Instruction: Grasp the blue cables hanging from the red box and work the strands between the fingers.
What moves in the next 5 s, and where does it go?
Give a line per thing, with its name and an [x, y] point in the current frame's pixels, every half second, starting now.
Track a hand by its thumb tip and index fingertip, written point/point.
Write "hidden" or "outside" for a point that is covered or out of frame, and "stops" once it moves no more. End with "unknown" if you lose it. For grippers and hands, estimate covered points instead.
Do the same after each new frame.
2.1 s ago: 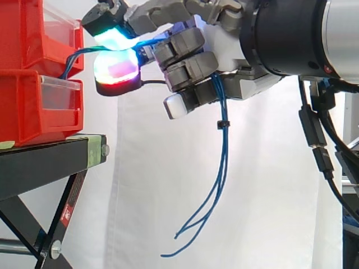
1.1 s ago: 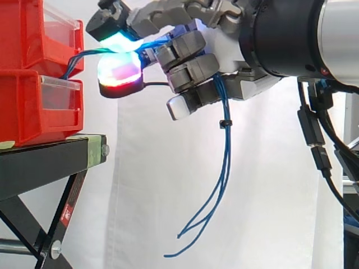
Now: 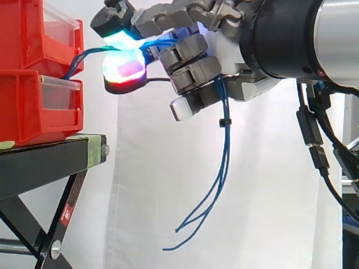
blue cable bundle: [225, 102] [226, 105] [228, 104] [225, 104] [226, 103] [229, 101] [229, 101] [229, 100] [227, 100] [222, 100] [212, 110]
five-fingered robot hand: [112, 45]/[111, 59] [117, 51]/[113, 64] [112, 54]/[108, 69] [110, 50]/[112, 64] [116, 52]/[116, 65] [125, 61]/[117, 72] [120, 59]/[121, 70] [115, 54]/[121, 66] [105, 40]/[120, 60] [93, 34]/[110, 55] [69, 39]/[86, 58]

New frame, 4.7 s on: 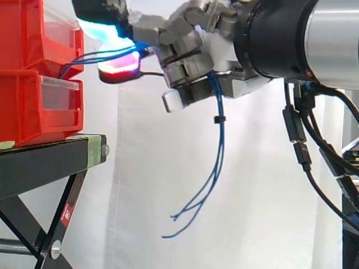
blue cable bundle: [219, 100] [206, 117] [205, 134] [205, 138] [206, 139] [205, 140] [205, 129] [207, 124] [209, 124] [201, 121] [188, 118]
five-fingered robot hand: [87, 33]/[105, 54] [56, 43]/[73, 61] [60, 63]/[76, 80] [60, 66]/[76, 82] [60, 64]/[75, 81] [57, 63]/[72, 82] [56, 42]/[69, 66] [62, 40]/[69, 64] [65, 42]/[70, 66] [45, 39]/[56, 58] [29, 32]/[37, 49]

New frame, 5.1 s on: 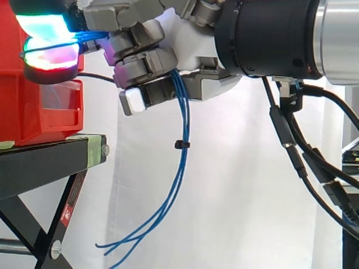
blue cable bundle: [186, 117] [188, 117] [188, 117] [188, 115] [194, 123] [205, 138] [232, 133] [256, 104] [259, 94] [250, 88] [237, 70]
five-fingered robot hand: [26, 31]/[34, 48] [28, 34]/[33, 51] [30, 40]/[32, 55] [30, 41]/[31, 57] [40, 54]/[39, 70] [58, 78]/[54, 92] [93, 86]/[87, 99] [118, 65]/[108, 79] [123, 65]/[111, 75] [115, 53]/[105, 57] [98, 18]/[85, 26]

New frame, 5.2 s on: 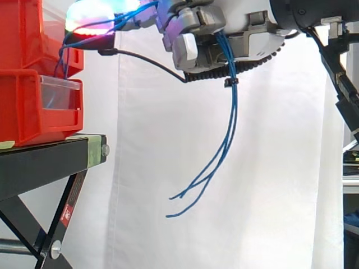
blue cable bundle: [231, 61] [232, 73] [231, 75] [231, 76] [234, 77] [236, 78] [246, 89] [251, 95] [254, 98] stops
five-fingered robot hand: [90, 0]/[74, 12] [94, 0]/[79, 18] [99, 0]/[91, 11] [100, 0]/[96, 11] [101, 2]/[99, 20] [101, 6]/[100, 22] [104, 23]/[110, 41] [109, 36]/[116, 53] [111, 41]/[118, 58] stops

